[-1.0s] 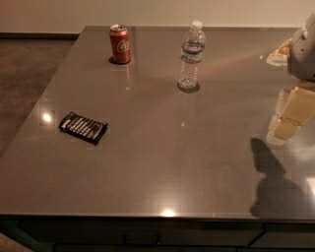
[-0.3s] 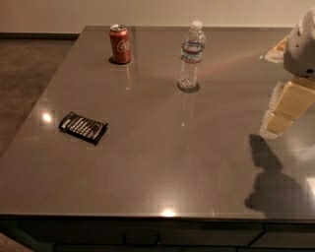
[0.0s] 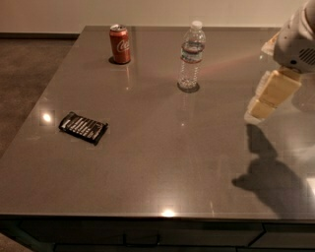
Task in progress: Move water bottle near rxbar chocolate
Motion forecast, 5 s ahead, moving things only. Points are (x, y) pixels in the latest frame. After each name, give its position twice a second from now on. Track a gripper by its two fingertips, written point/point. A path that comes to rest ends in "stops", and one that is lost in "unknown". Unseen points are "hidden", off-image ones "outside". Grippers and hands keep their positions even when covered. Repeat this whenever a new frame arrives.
clear plastic water bottle: (191, 58) (191, 58) (191, 58) (191, 58) (191, 58) (191, 58) (191, 58) (191, 57) (188, 59) (177, 62) (159, 68)
robot gripper: (251, 120)/(264, 49) (231, 98)/(257, 39) (215, 82)/(250, 36) (203, 73)/(237, 35) (193, 66)/(226, 33) (185, 60)/(217, 32) (177, 55)/(207, 31) (178, 52)/(190, 40) (176, 53)/(188, 42) (164, 57)/(176, 45) (147, 64)/(158, 51)

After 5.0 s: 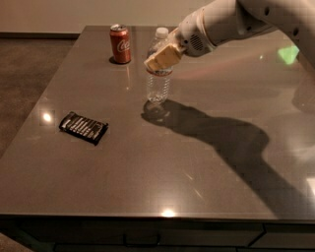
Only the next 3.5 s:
clear plastic water bottle: (159, 68) (142, 74) (128, 80) (116, 85) (108, 88) (105, 89) stops
robot gripper: (147, 64)/(158, 51) (130, 71)/(140, 57) (116, 77)/(126, 62) (103, 82)/(113, 67) (94, 86)/(105, 70) (91, 87)/(101, 71) (93, 94)/(102, 63) (95, 102)/(103, 55)

